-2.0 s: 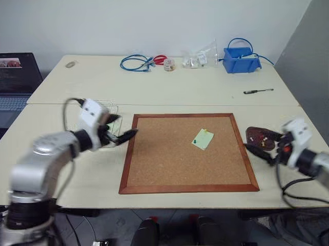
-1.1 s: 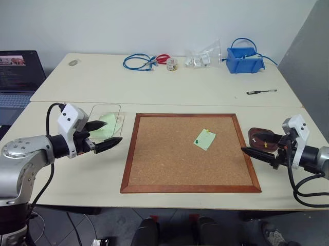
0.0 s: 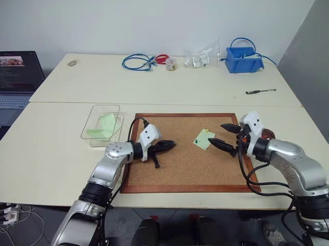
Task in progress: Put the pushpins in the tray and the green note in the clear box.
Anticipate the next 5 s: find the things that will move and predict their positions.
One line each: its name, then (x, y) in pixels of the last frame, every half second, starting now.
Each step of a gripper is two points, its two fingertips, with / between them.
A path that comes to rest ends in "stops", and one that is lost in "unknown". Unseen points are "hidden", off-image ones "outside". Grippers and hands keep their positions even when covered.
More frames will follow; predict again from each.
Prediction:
left gripper: (174, 142)/(176, 144) (182, 144)/(184, 146) (184, 148)/(185, 151) (185, 151)/(186, 153) (184, 153)/(185, 155) (185, 156)/(186, 158) (181, 156)/(183, 158) (184, 153)/(185, 155) stops
right gripper: (220, 126)/(208, 139) (210, 126)/(198, 139) (208, 128)/(199, 137) (206, 129)/(203, 132) (206, 129)/(205, 131) (229, 104)/(228, 106) (261, 129)/(260, 131) (257, 132)/(256, 133) (253, 132)/(251, 134) (254, 131)/(251, 136) (255, 131)/(250, 138)

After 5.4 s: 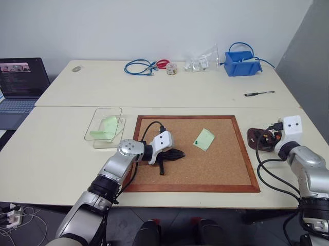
white pushpin: (204, 148) (204, 148) (204, 148) (204, 148) (204, 148) hidden hidden hidden (263, 141) stops
right gripper: (256, 131)/(250, 139) (218, 131)/(209, 144) (206, 141)/(198, 156) (203, 145)/(200, 152) (207, 143)/(207, 145) (233, 129)/(232, 131) (255, 125)/(253, 126) (258, 131)/(257, 133) (228, 134)/(221, 143) (204, 135)/(196, 146) (200, 137)/(195, 145)

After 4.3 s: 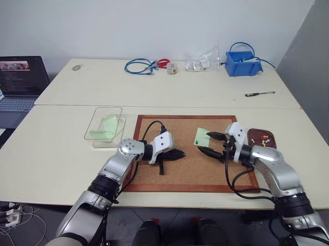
green paper note: (203, 137) (203, 137) (203, 137) (203, 132) (204, 124) (203, 122) (198, 122) (194, 123) (193, 122) (192, 120) (199, 120)
green pushpin: (196, 142) (196, 142) (196, 142) (196, 136) (198, 127) (197, 125) (192, 125) (189, 126) (194, 123) (206, 117) (222, 118)
left gripper: (185, 153)/(186, 155) (184, 153)/(185, 155) (184, 153)/(185, 155) (184, 153)/(185, 155) (180, 139)/(182, 145) (185, 114)/(184, 133) (196, 114)/(192, 136) (199, 121)/(196, 133) (196, 123)/(195, 127) (195, 121)/(194, 124) (201, 122)/(201, 125)
right gripper: (206, 134)/(197, 147) (202, 136)/(196, 145) (197, 139)/(195, 144) (195, 135)/(194, 137) (197, 125)/(196, 127) (196, 123)/(196, 125) (191, 123)/(191, 125) (188, 124)/(188, 126) (193, 122)/(192, 124) (205, 115)/(204, 117) (233, 121)/(232, 122)

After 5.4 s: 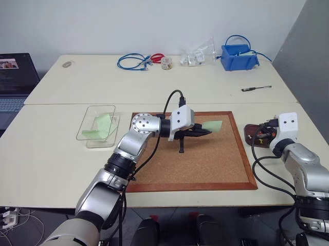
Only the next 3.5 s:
green paper note: (211, 127) (209, 126) (207, 126) (201, 123) (176, 109) (125, 98) (106, 119) (104, 120)
left gripper: (210, 130)/(212, 132) (208, 129)/(210, 131) (206, 130)/(208, 132) (199, 127)/(201, 129) (176, 113)/(178, 114) (124, 100)/(127, 101) (99, 115)/(109, 114) (91, 116)/(112, 113)
right gripper: (258, 130)/(257, 132) (253, 130)/(250, 136) (252, 127)/(247, 130) (259, 124)/(251, 120) (253, 125)/(245, 127) (213, 117)/(204, 138) (202, 110)/(194, 131) (203, 110)/(194, 131)

